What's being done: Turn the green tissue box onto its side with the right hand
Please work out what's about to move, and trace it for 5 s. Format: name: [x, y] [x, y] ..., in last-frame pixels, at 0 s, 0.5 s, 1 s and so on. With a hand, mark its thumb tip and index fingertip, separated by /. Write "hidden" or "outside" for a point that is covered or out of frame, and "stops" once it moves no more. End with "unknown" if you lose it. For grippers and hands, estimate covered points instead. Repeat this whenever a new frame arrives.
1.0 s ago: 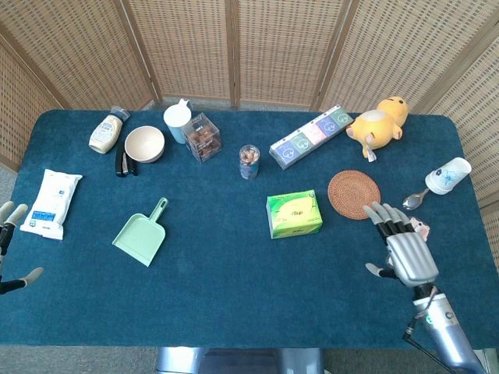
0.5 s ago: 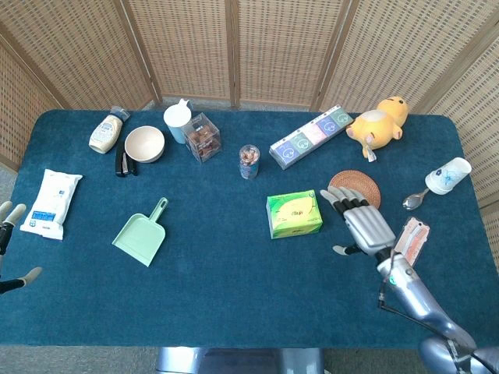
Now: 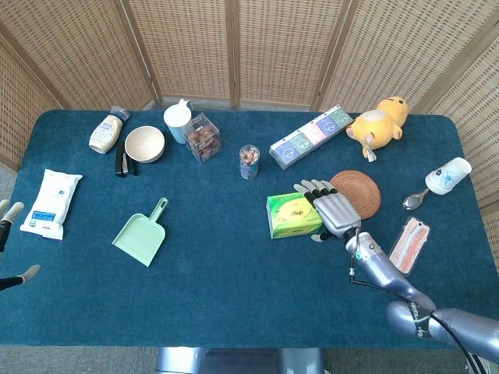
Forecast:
green tissue box: [294, 214] [296, 218] [293, 232] [300, 273] [308, 256] [308, 249] [308, 247] [308, 247] [309, 242] [305, 253] [302, 253]
right robot hand: [313, 237]/[295, 185] [311, 234]/[299, 200] [307, 245]/[294, 213] [316, 280]/[303, 252] [324, 262]/[313, 214] [322, 242]/[314, 192] [323, 259]/[310, 203] [314, 270]/[302, 214] [317, 251]/[306, 225] [312, 259]/[301, 236] [313, 254]/[302, 222]

